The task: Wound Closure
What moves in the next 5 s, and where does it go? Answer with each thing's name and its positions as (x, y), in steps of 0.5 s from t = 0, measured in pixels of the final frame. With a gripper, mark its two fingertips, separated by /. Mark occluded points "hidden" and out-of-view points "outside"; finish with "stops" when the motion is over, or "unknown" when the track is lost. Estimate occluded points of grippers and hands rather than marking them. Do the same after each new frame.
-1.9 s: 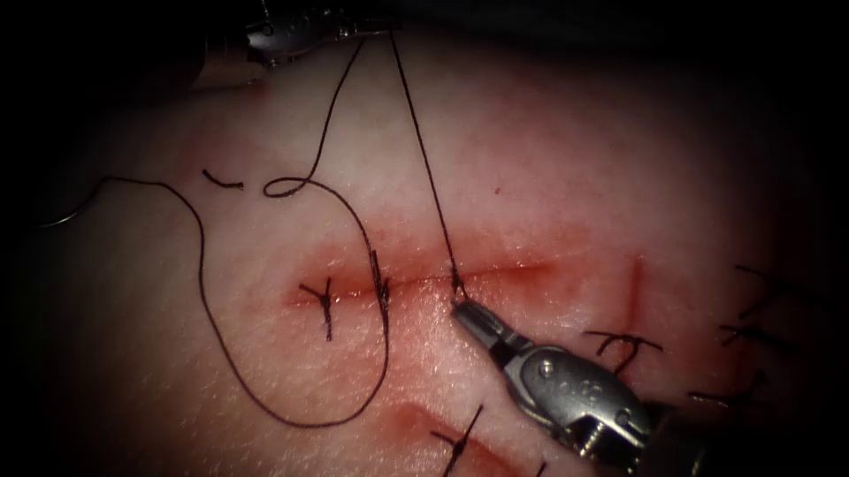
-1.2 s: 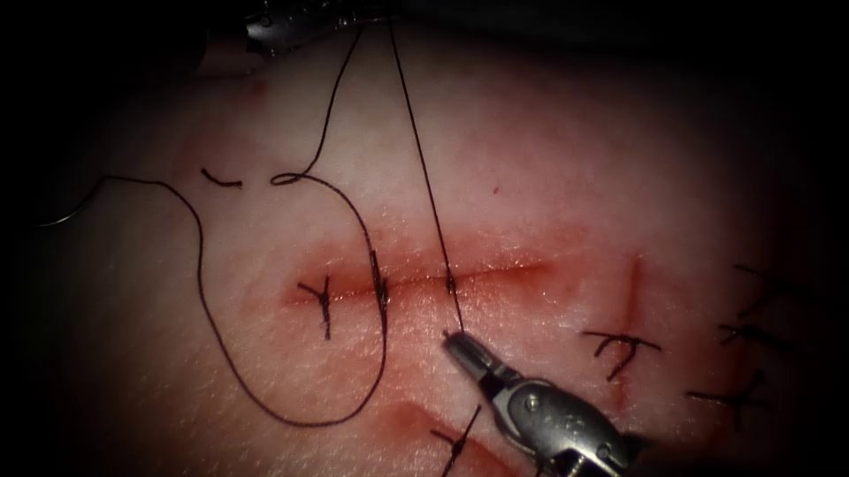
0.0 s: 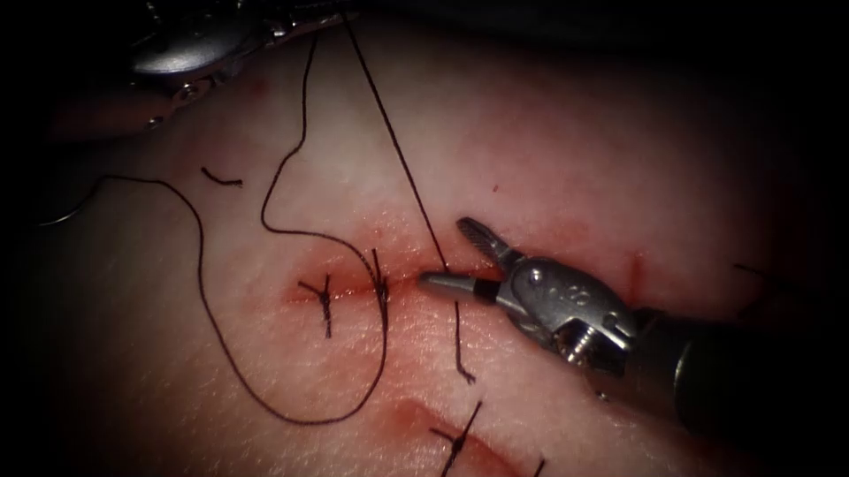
long black suture thread: (296, 248) (296, 248) (296, 248) (296, 248) (275, 282) (265, 307) (292, 298) stops
left gripper: (350, 5)/(353, 16) (354, 5)/(357, 17) (358, 7)/(361, 20) (359, 12)/(363, 24) (267, 167)/(271, 184) (175, 300)/(179, 342) (95, 332)/(105, 458) (96, 325)/(124, 455) (247, 326)/(255, 431) (398, 328)/(386, 408) (486, 333)/(465, 389)
right gripper: (421, 278)/(460, 221) (386, 272)/(423, 215) (366, 265)/(402, 208) (381, 232)/(387, 223) (482, 285)/(499, 246) (562, 329)/(587, 266) (552, 336)/(577, 273) (553, 341)/(579, 278) (574, 342)/(601, 275) (594, 343)/(623, 273) (602, 343)/(633, 272)

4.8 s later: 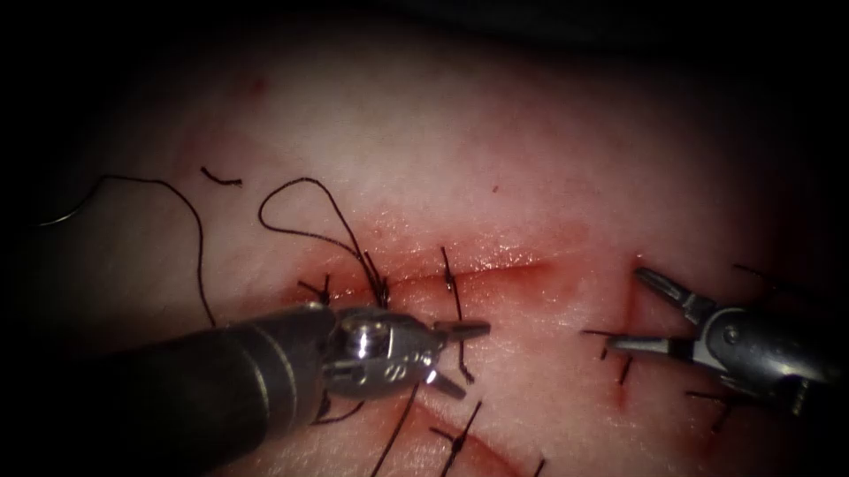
short black thread piece: (460, 344) (458, 341) (456, 338) (452, 334) (443, 326) (441, 324) (445, 326) (449, 330) (389, 342) (284, 359) (180, 376)
left gripper: (488, 329)/(464, 394) (482, 339)/(465, 383) (475, 348)/(466, 373) (467, 354)/(465, 362) (457, 345)/(453, 351) (454, 342)/(450, 349) (460, 344)/(456, 351) (466, 349)/(462, 356) (401, 361)/(398, 369) (289, 374)/(288, 385) (176, 388)/(178, 401)
right gripper: (606, 343)/(637, 272) (597, 342)/(627, 272) (587, 341)/(617, 272) (561, 339)/(587, 269) (465, 332)/(476, 257) (418, 325)/(421, 251) (401, 319)/(399, 254) (385, 291)/(384, 259) (415, 288)/(419, 262) (473, 312)/(484, 263) (531, 335)/(548, 264)

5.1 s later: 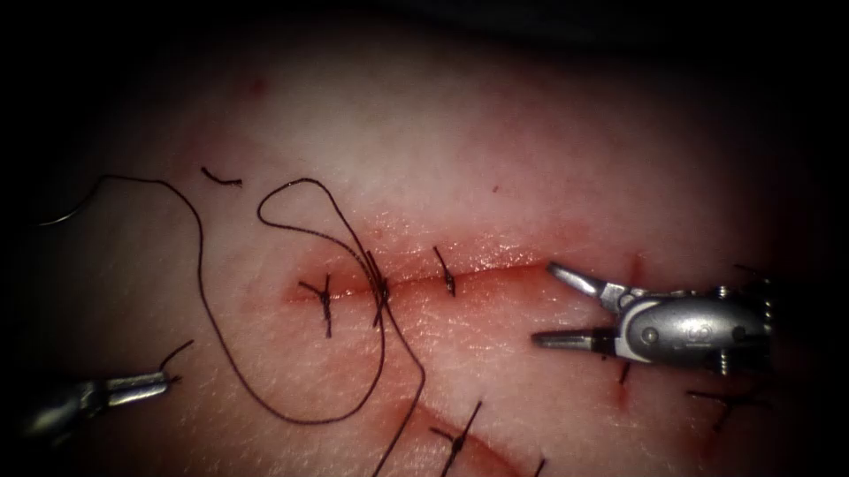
curved suture needle: (69, 212) (69, 212) (69, 212) (69, 213) (109, 212) (209, 207) (309, 201) (385, 188) (426, 164) (452, 151) (453, 154)
long black suture thread: (292, 298) (292, 298) (292, 298) (292, 298) (304, 297) (335, 293) (365, 290) (388, 284) (399, 275) (407, 270) (408, 270)
short black thread piece: (171, 363) (133, 362) (134, 347) (134, 347) (134, 347) hidden hidden hidden hidden hidden hidden
left gripper: (166, 376)/(167, 388) (118, 341)/(120, 386) (63, 294)/(68, 347) (72, 282)/(42, 263) (106, 251)/(89, 225) (202, 232)/(195, 225) (298, 214)/(301, 225) (372, 192)/(382, 213) (412, 164)/(424, 183) (437, 147)/(451, 164) (440, 146)/(453, 163)
right gripper: (533, 339)/(549, 268) (537, 347)/(555, 275) (545, 354)/(563, 284) (542, 360)/(560, 290) (537, 366)/(559, 296) (529, 378)/(562, 308) (522, 389)/(564, 319) (504, 345)/(556, 282) (472, 216)/(534, 173) (448, 138)/(504, 112) (438, 137)/(464, 122)

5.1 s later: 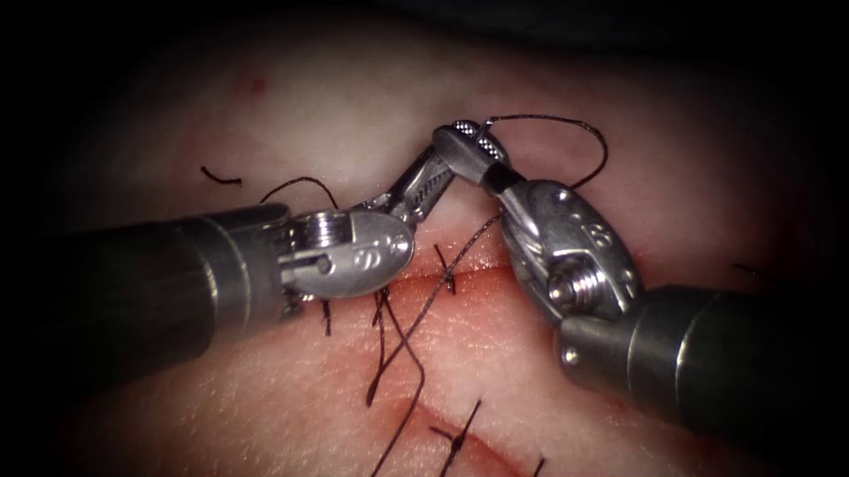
curved suture needle: (454, 155) (454, 193) (455, 230) (456, 247) (456, 234) (448, 232) (443, 234) (476, 218) (545, 234) (587, 296) (574, 324)
long black suture thread: (409, 270) (406, 279) (403, 288) (401, 292) (400, 290) (400, 290) (403, 287) (417, 279) (439, 281) (448, 299) (447, 305)
left gripper: (440, 146)/(454, 163) (446, 177)/(454, 212) (451, 209)/(454, 262) (459, 230)/(459, 276) (471, 236)/(468, 246) (470, 245)/(467, 256) (461, 236)/(463, 276) (400, 215)/(393, 339) (393, 280)/(359, 388) (477, 373)/(452, 435) (553, 319)/(556, 391)
right gripper: (436, 136)/(456, 125) (448, 161)/(463, 144) (459, 186)/(471, 163) (454, 213)/(471, 166) (428, 232)/(463, 149) (428, 209)/(458, 153) (455, 184)/(468, 160) (489, 168)/(499, 145) (545, 191)/(547, 166) (575, 258)/(569, 232) (560, 285)/(553, 260)

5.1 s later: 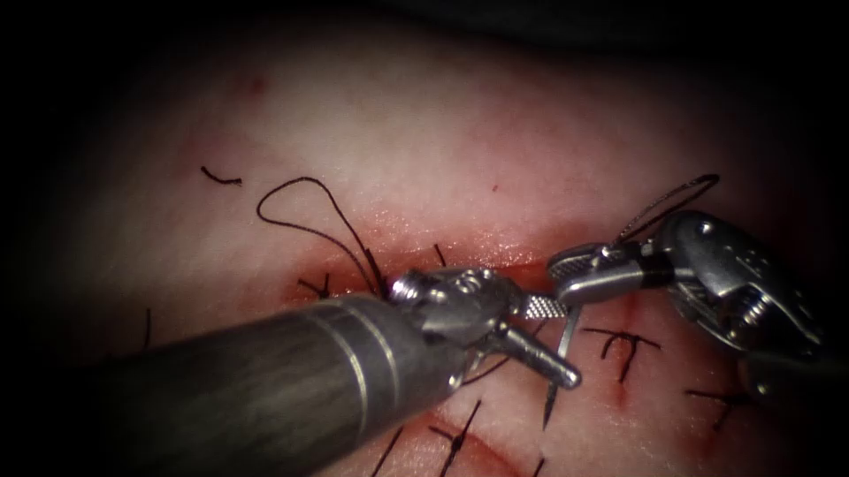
curved suture needle: (572, 330) (570, 329) (531, 303) (528, 301) (525, 299) (532, 289) (573, 297) (609, 298) (573, 247) (549, 209) (526, 208)
long black suture thread: (447, 306) (447, 306) (438, 295) (436, 294) (434, 292) (433, 281) (437, 274) (442, 280) (426, 266) (414, 257) (406, 259)
left gripper: (568, 309)/(577, 382) (598, 325)/(596, 337) (554, 303)/(552, 314) (553, 297)/(551, 308) (552, 290)/(550, 302) (532, 264)/(538, 322) (480, 237)/(491, 369) (476, 250)/(478, 375) (530, 278)/(531, 365) (540, 293)/(541, 350) (502, 296)/(504, 342)
right gripper: (557, 290)/(549, 265) (558, 289)/(552, 264) (547, 297)/(535, 211) (529, 278)/(524, 219) (512, 259)/(514, 227) (514, 245)/(519, 223) (556, 256)/(560, 232) (588, 258)/(589, 236) (551, 204)/(553, 185) (527, 164)/(529, 145) (505, 169)/(507, 148)

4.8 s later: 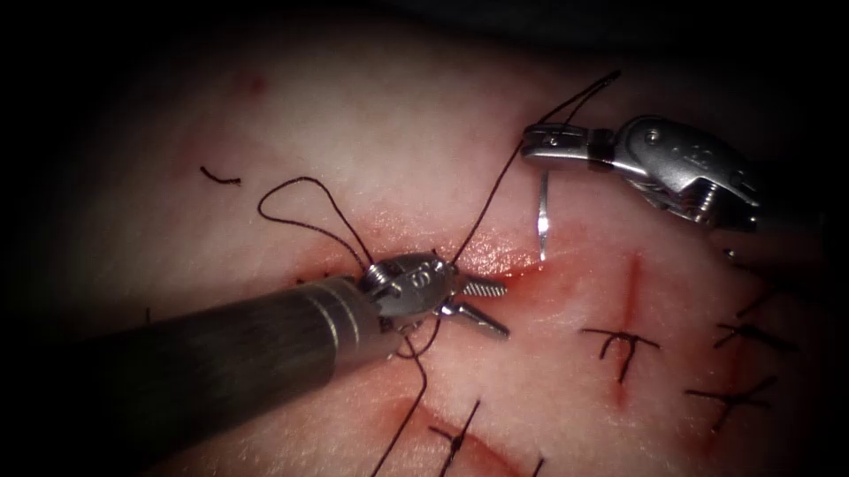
curved suture needle: (544, 199) (500, 223) (493, 224) (497, 217) (496, 221) (514, 262) (508, 283) (494, 296) (480, 310) stops
long black suture thread: (410, 254) (401, 266) (400, 270) (400, 271) (399, 274) (409, 286) (407, 292) (402, 296) (397, 299) stops
left gripper: (505, 289)/(508, 335) (496, 307)/(499, 352) (484, 327)/(487, 375) (481, 332)/(484, 380) (479, 331)/(483, 381) (471, 325)/(474, 373) stops
right gripper: (523, 152)/(525, 133) (479, 193)/(480, 171) (472, 200)/(475, 178) (476, 193)/(479, 172) (475, 202)/(478, 181) (499, 246)/(503, 227) (494, 268)/(498, 249) (481, 281)/(485, 263) (467, 294)/(471, 277) stops

